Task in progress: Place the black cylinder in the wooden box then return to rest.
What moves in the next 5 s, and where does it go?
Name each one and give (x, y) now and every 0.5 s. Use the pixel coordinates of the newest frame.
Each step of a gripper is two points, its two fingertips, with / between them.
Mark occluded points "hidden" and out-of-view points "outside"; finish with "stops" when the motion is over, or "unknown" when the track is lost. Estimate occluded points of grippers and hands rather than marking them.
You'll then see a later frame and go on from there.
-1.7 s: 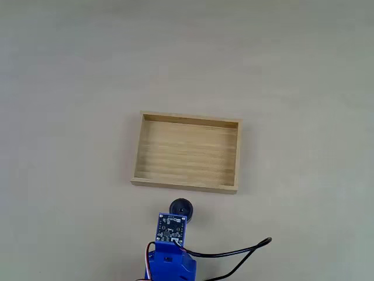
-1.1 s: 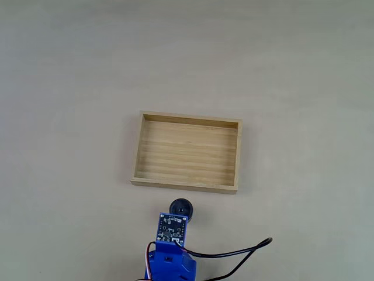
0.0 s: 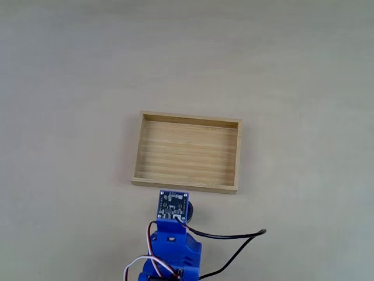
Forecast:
blue robot gripper: (168, 232)/(180, 233) (170, 223)/(191, 226) (171, 217)/(198, 221) (170, 215)/(198, 219) (171, 213)/(199, 216) (171, 212)/(199, 215) (171, 212)/(196, 214) (171, 211)/(193, 213) (171, 211)/(191, 213) (169, 212)/(189, 213) (162, 207)/(183, 207)

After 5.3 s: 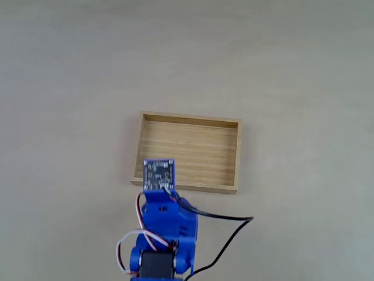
blue robot gripper: (158, 198)/(179, 198) (161, 163)/(182, 164) (171, 151)/(192, 152) (178, 150)/(198, 152) (179, 153)/(199, 155) (179, 154)/(202, 156) (179, 154)/(205, 155) (178, 157)/(205, 157) (176, 171)/(200, 172) (176, 201)/(194, 202) (176, 230)/(188, 231)

